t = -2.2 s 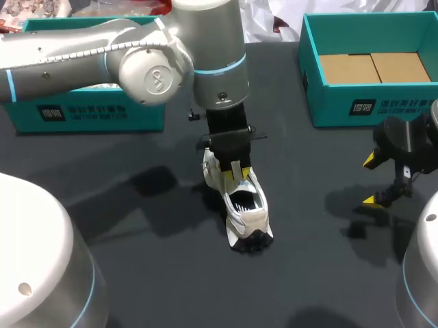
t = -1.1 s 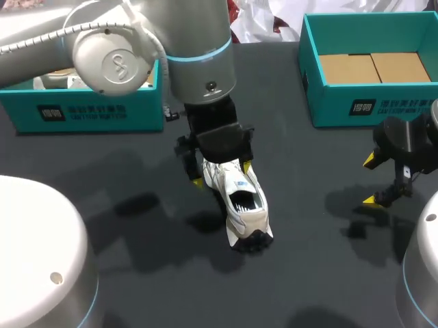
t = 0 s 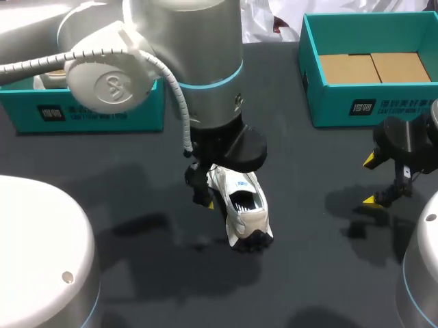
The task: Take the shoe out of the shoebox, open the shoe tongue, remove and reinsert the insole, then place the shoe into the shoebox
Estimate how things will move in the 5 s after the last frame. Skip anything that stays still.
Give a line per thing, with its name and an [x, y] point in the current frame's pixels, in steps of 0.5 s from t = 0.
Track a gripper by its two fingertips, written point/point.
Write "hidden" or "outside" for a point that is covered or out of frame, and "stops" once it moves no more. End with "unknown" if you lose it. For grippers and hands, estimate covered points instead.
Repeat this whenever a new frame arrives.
beige and white sneaker: [237, 196] [237, 196] [237, 196] [237, 196] [237, 196] [237, 196] [236, 195] [233, 192] [232, 186] [229, 154] [211, 107]
robot's left gripper: [230, 171]/[208, 206] [231, 180]/[232, 216] [235, 190]/[243, 225] [249, 201]/[263, 235] [252, 210]/[268, 242] [253, 221]/[267, 250] [252, 225]/[264, 248] [251, 229]/[258, 242] [252, 229]/[255, 235] [244, 202]/[246, 207] [218, 153]/[218, 159]

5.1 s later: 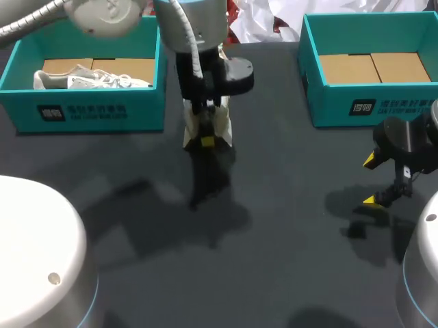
beige and white sneaker: [207, 98] [175, 59] [176, 55] [143, 31] [116, 14] [99, 9] [82, 5] [69, 2] [63, 1] [60, 1] [64, 1]
robot's left gripper: [210, 142]/[210, 147] [171, 88]/[170, 92] [168, 85]/[167, 88] [116, 45]/[114, 48] [109, 36]/[107, 38] [87, 7]/[86, 10] outside outside outside outside outside

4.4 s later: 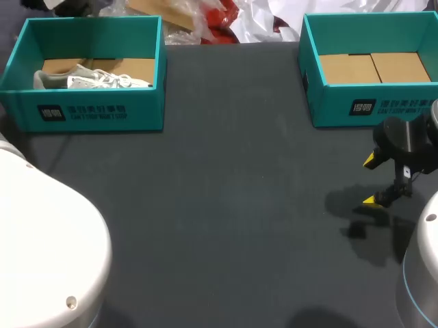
beige and white sneaker: [59, 1] [63, 1] [70, 1] [79, 2] [87, 11] [92, 17] [97, 34] [98, 40] [95, 42] [96, 47] [97, 53]
robot's left gripper: outside outside outside outside [28, 9]/[21, 8] [35, 16]/[28, 15] [44, 34]/[38, 33] [46, 41]/[40, 40] [44, 43]/[38, 42] [46, 46]/[41, 45] [49, 54]/[44, 53]

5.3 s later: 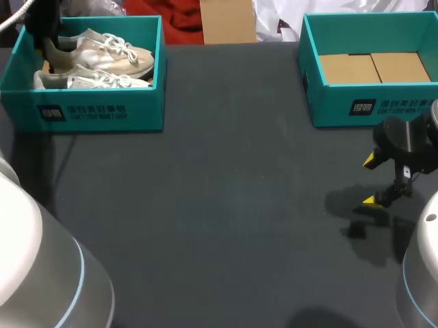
robot's left gripper: [50, 58]/[44, 57] [53, 62]/[44, 61] [60, 56]/[40, 55] [61, 37]/[29, 36] [52, 42]/[18, 43] [49, 48]/[15, 49] [47, 59]/[12, 60] [50, 66]/[17, 68] [53, 79]/[20, 79] [54, 89]/[24, 88] [53, 95]/[27, 94]

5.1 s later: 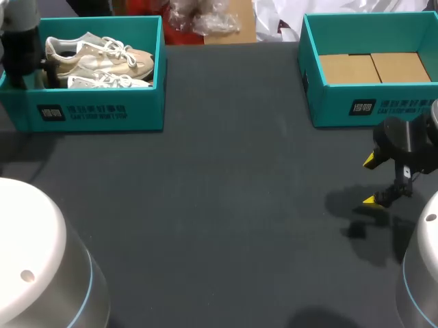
white and navy sneaker: [93, 88] [89, 83] [84, 79] [80, 74] [69, 57] [64, 43] [68, 31] [65, 18] [74, 25] [86, 38] [115, 70]
robot's left gripper: [52, 97]/[27, 96] [44, 100]/[35, 100] [38, 98]/[31, 98] [26, 85]/[19, 84] [12, 65]/[5, 65] [1, 47]/outside [1, 35]/outside outside outside [16, 46]/[7, 45] [36, 70]/[27, 69]

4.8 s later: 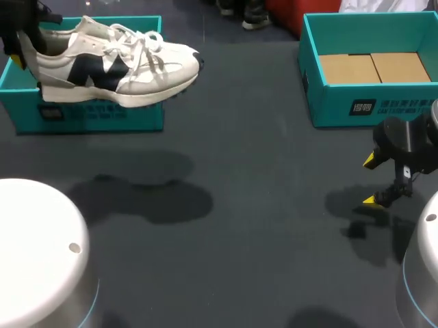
white and navy sneaker: [111, 65] [122, 79] [172, 146] [184, 153] [206, 174] [215, 184] [227, 192] [239, 200] [241, 203] stops
robot's left gripper: [35, 69]/[26, 68] [43, 81]/[34, 81] [91, 140]/[83, 139] [102, 147]/[93, 146] [134, 174]/[126, 173] [142, 179]/[134, 177] [166, 187]/[159, 186] [175, 190]/[168, 188] [176, 192]/[169, 191] [176, 196]/[170, 195] [176, 197]/[170, 196]

